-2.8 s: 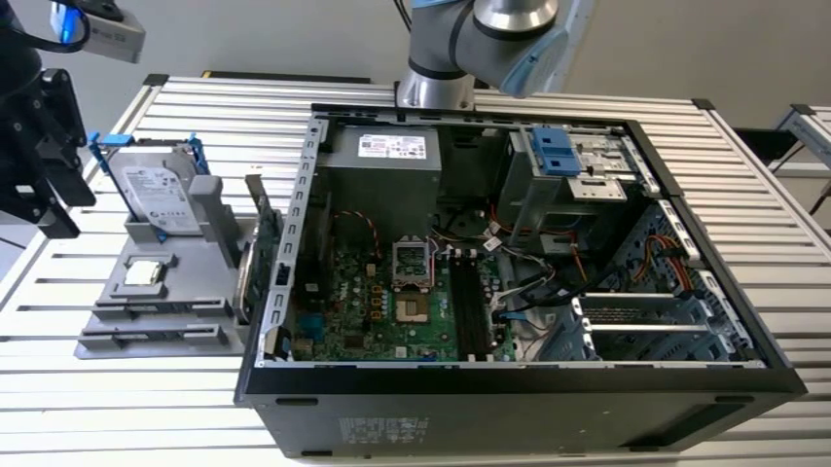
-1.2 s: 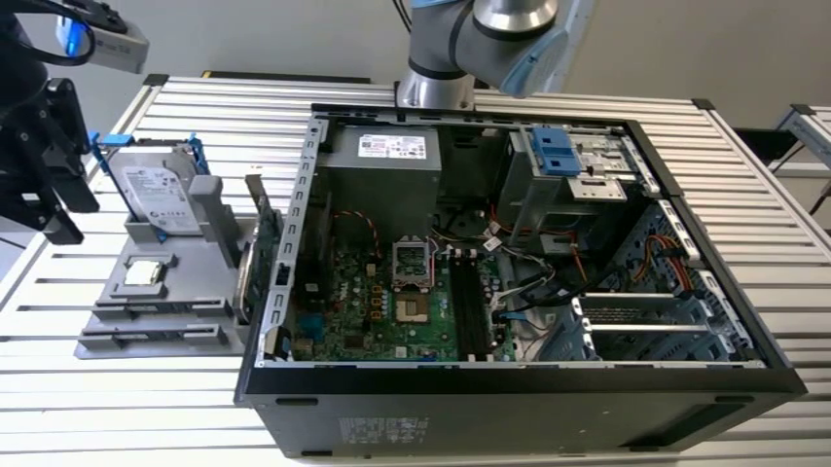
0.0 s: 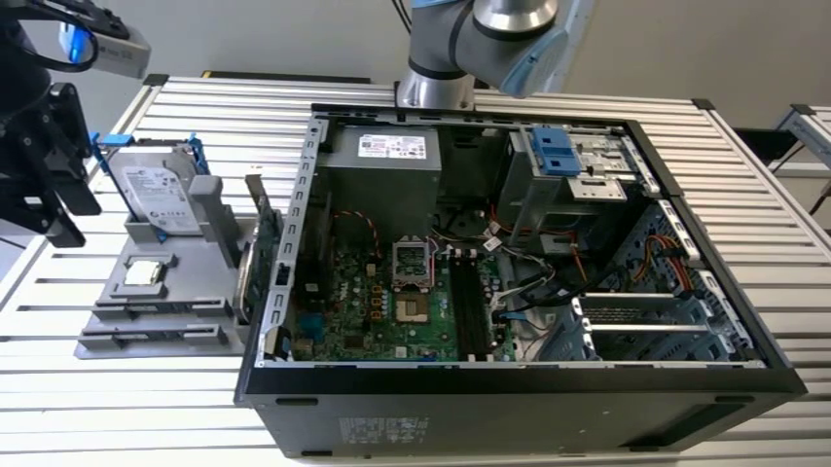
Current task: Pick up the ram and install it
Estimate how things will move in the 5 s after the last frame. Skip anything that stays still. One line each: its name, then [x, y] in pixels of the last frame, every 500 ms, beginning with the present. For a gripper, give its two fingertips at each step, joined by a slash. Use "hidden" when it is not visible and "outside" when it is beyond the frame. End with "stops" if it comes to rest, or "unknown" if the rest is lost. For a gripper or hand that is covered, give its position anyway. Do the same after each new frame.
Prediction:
gripper: [81, 228]/[81, 228] [82, 229]/[82, 229] [83, 230]/[83, 230] [83, 231]/[83, 231] [84, 232]/[84, 232] [84, 233]/[84, 233] [86, 236]/[86, 236] [88, 238]/[88, 238] stops

